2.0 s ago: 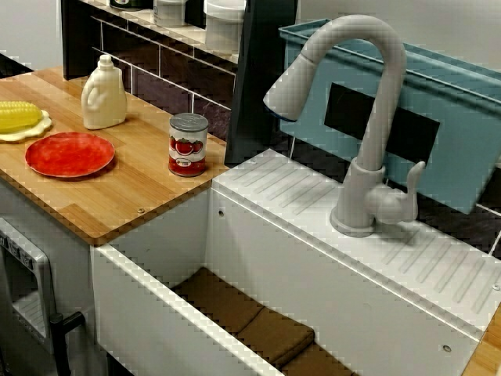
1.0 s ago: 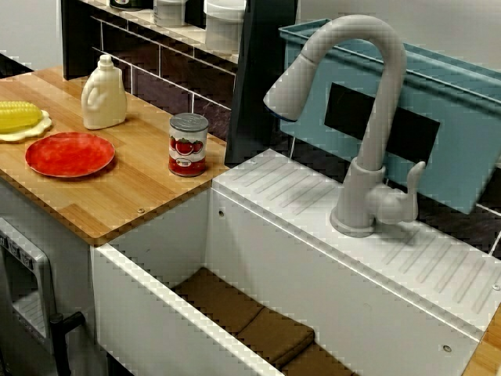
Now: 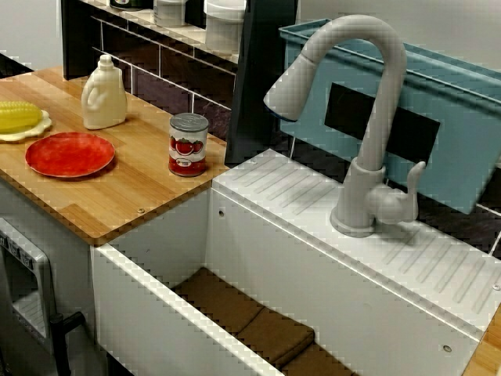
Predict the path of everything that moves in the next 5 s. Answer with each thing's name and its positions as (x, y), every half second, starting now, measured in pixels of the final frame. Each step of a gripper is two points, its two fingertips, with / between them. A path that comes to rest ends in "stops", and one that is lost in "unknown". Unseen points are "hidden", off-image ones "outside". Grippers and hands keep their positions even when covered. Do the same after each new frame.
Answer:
black robot gripper: outside outside outside outside outside outside outside (12, 117)/(0, 98) (16, 123)/(0, 103) (15, 123)/(2, 110) (14, 116)/(3, 106)

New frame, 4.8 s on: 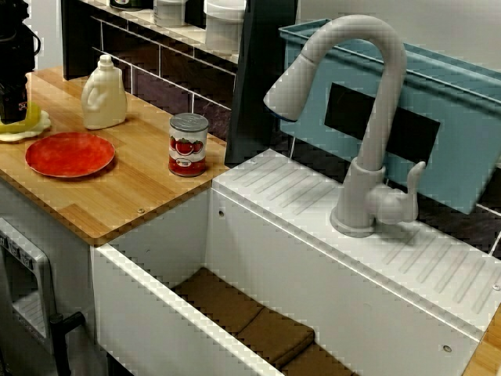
yellow corn cob: (9, 117) (10, 101) (16, 91) (30, 92) (58, 110) (82, 137) (84, 143) stops
red plate: (70, 155) (70, 155) (70, 155) (70, 155) (70, 155) (75, 153) (78, 154) stops
black robot gripper: (13, 122)/(2, 112) (14, 108)/(3, 97) (22, 99)/(9, 88) (38, 101)/(24, 89) (71, 119)/(56, 107) (96, 146)/(82, 132) (101, 147)/(81, 128) (101, 139)/(75, 117) (95, 125)/(70, 103) (94, 107)/(69, 87) (94, 99)/(72, 78)

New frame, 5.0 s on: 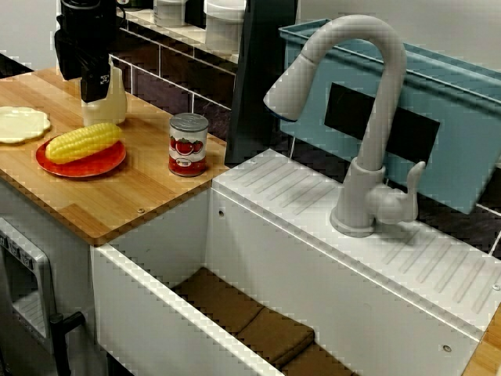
cream plastic jug: (104, 96) (104, 96) (104, 96) (104, 96) (104, 96) (102, 94) (90, 91) (80, 78) (71, 59) (75, 76) (80, 93)
black robot gripper: (94, 99)/(72, 78) (93, 88)/(72, 68) (98, 83)/(77, 64) (105, 85)/(83, 66) (109, 87)/(90, 71) (107, 86)/(92, 73) (92, 81)/(76, 70) (79, 65)/(61, 56) (67, 44)/(52, 34) (69, 63)/(56, 52) (71, 82)/(61, 69)

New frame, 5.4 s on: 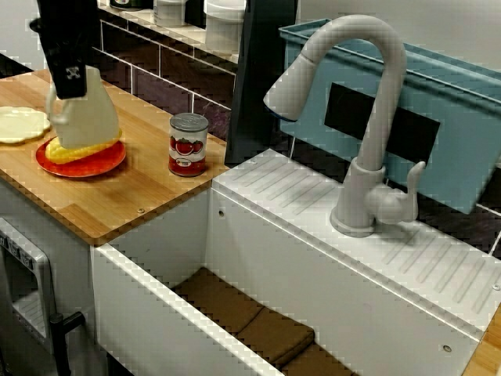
cream plastic jug: (83, 107) (99, 122) (105, 141) (107, 156) stops
black robot gripper: (72, 97)/(64, 82) (89, 113)/(80, 98) (98, 136)/(89, 120) (101, 156)/(93, 139) (102, 144)/(92, 123) (102, 124)/(89, 100) (110, 115)/(95, 89) (132, 121)/(113, 94) (154, 126)/(131, 100) (175, 127)/(148, 102) (188, 126)/(160, 104)

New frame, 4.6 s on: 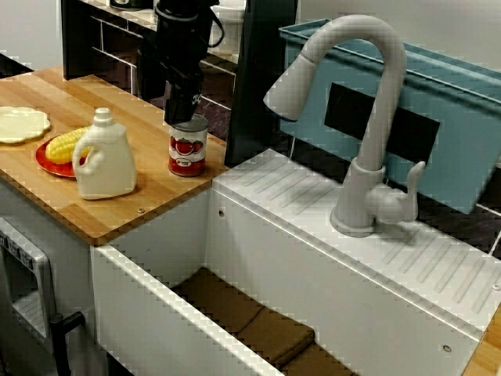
black robot gripper: (178, 123)/(151, 99) (190, 126)/(162, 105) (188, 121)/(160, 101) (187, 122)/(160, 106) (192, 108)/(165, 100) (198, 94)/(170, 93) (194, 101)/(167, 99) (180, 106)/(152, 98) (165, 110)/(138, 96) (160, 115)/(139, 103) (154, 119)/(140, 110)

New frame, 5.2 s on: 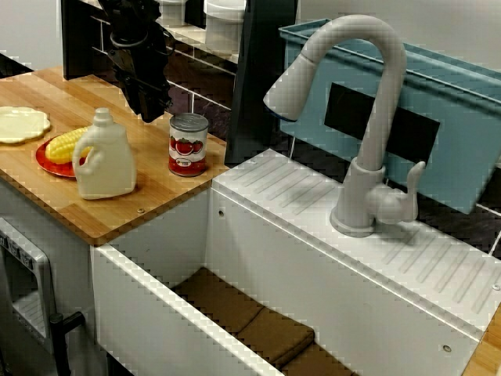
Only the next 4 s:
black robot gripper: (152, 121)/(140, 113) (152, 122)/(143, 117) (153, 120)/(144, 117) (161, 136)/(151, 135) (165, 130)/(155, 129) (161, 111)/(152, 110) (164, 120)/(155, 118) (174, 128)/(164, 128) (178, 139)/(168, 139)

